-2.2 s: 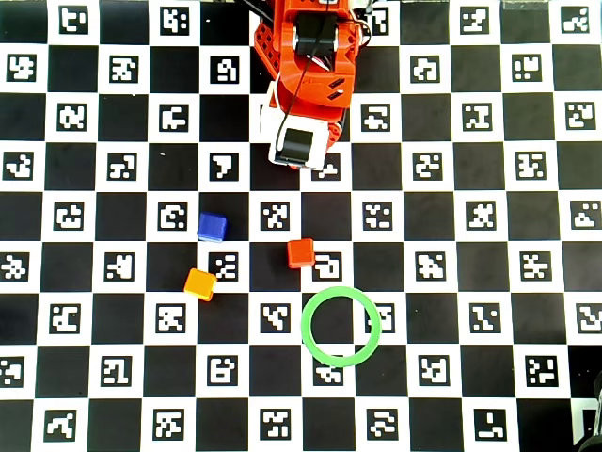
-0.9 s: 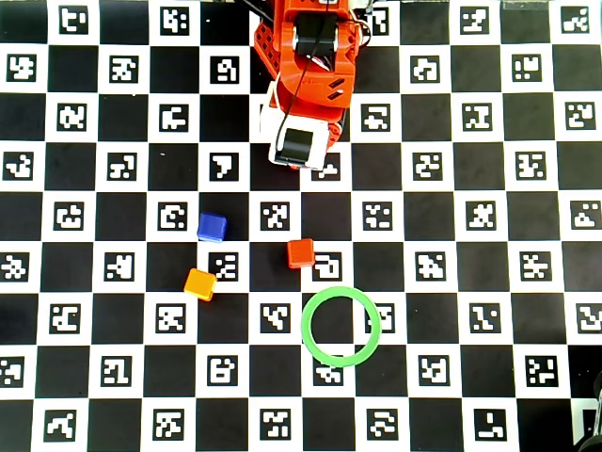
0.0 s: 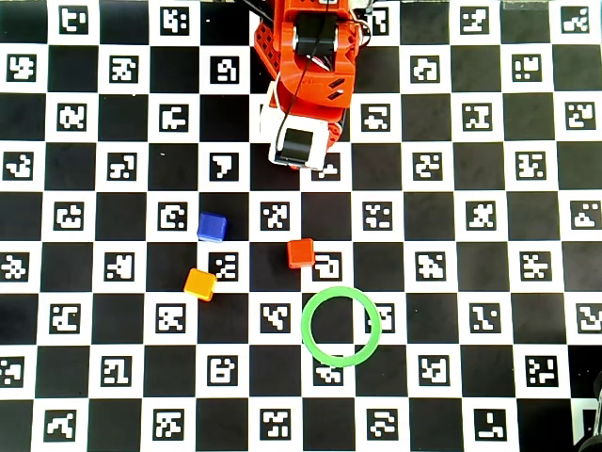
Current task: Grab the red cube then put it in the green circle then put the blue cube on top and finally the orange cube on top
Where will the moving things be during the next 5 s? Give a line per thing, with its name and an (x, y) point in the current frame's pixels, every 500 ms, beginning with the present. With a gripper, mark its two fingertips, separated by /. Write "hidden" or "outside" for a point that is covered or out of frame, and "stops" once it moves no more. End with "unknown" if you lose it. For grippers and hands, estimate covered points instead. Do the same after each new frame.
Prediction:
red robot gripper: (303, 167)/(295, 166) (303, 167)/(295, 166) (314, 158)/(307, 154) (327, 168)/(321, 150) (319, 215)/(318, 170) (308, 257)/(311, 197) (309, 281)/(310, 222) (308, 291)/(307, 234) (308, 293)/(306, 239) (305, 290)/(304, 240) (301, 286)/(301, 241)

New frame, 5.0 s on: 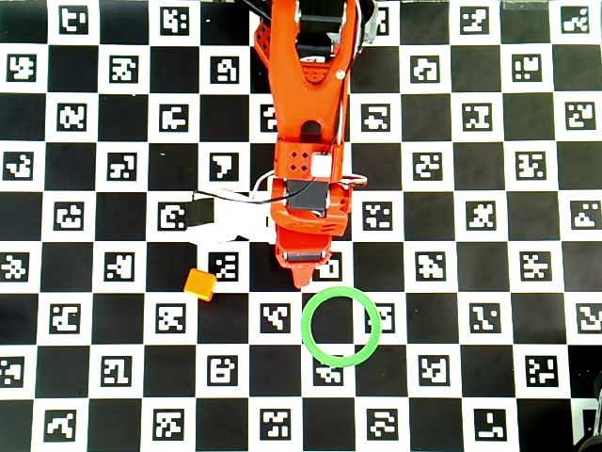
red robot gripper: (301, 286)/(301, 241) (302, 271)/(302, 242) (304, 262)/(304, 233) (313, 267)/(313, 237) (328, 281)/(326, 251) (350, 307)/(346, 276) (358, 333)/(354, 302) (356, 341)/(353, 311) (353, 344)/(350, 314) (348, 347)/(346, 316) (345, 351)/(343, 317)

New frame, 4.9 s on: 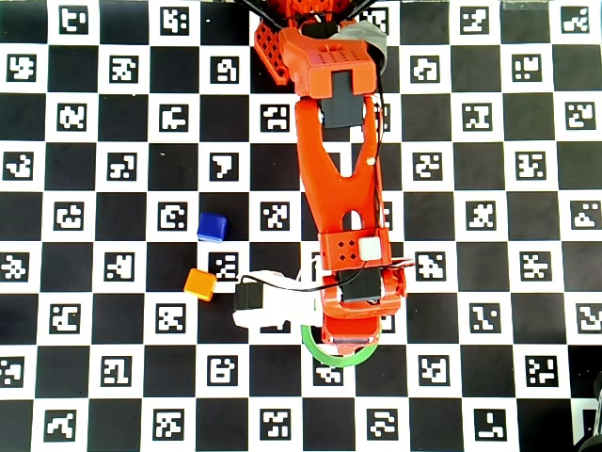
red robot gripper: (345, 348)/(343, 317) (344, 363)/(343, 315) (342, 377)/(343, 314) (345, 376)/(345, 310) (311, 344)/(316, 276) (253, 292)/(267, 220) (204, 264)/(224, 194) (196, 258)/(216, 192) (200, 257)/(218, 201) (202, 260)/(218, 208) (206, 258)/(220, 210)

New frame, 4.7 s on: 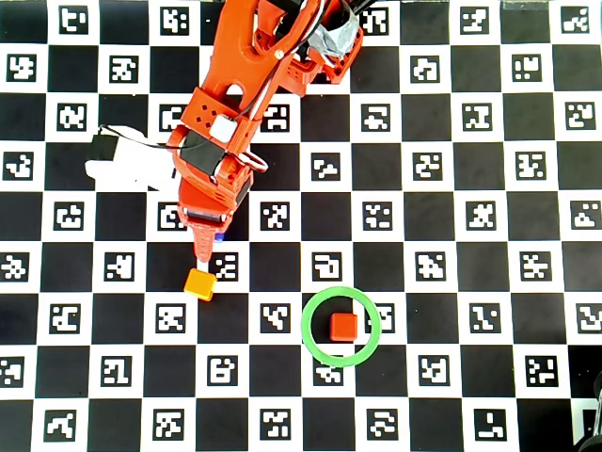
blue cube: (213, 227) (213, 227) (213, 227) hidden hidden hidden hidden hidden (336, 266) hidden hidden
red robot gripper: (202, 262)/(218, 211) (209, 256)/(221, 210) (200, 264)/(217, 216) (207, 259)/(218, 220) (209, 251)/(218, 220) (214, 239)/(222, 211) (223, 228)/(232, 199) (258, 228)/(264, 197) (318, 269)/(318, 236) (347, 307)/(345, 274) (362, 332)/(357, 301)

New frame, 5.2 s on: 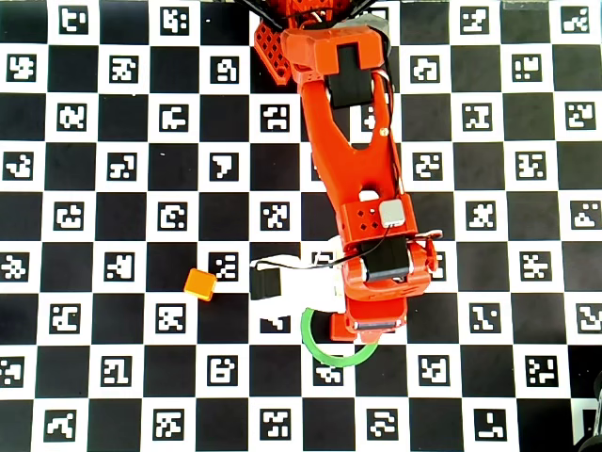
red robot gripper: (369, 340)/(363, 309) (365, 347)/(360, 316) (361, 349)/(356, 318) (357, 347)/(352, 316) (355, 348)/(351, 317) (353, 352)/(350, 317) (352, 367)/(349, 314) (345, 375)/(345, 310) (345, 364)/(344, 292) (288, 340)/(298, 261) (224, 334)/(242, 257)

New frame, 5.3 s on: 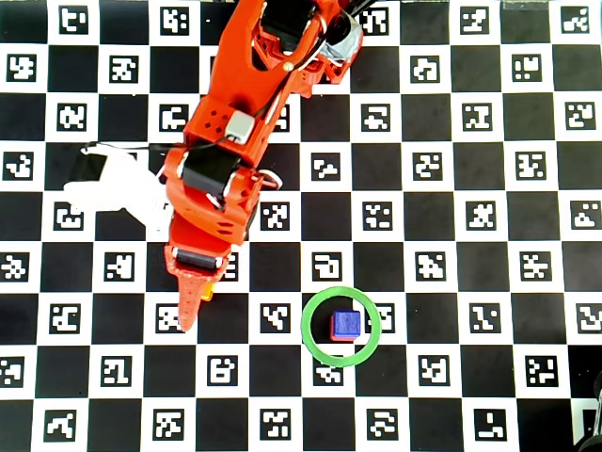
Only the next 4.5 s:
red robot gripper: (185, 331)/(208, 254) (178, 339)/(201, 267) (181, 338)/(203, 271) (184, 338)/(204, 275) (182, 339)/(202, 277) (181, 335)/(202, 275) (188, 318)/(204, 273) (194, 303)/(205, 271) (199, 293)/(210, 265) (219, 278)/(228, 249)

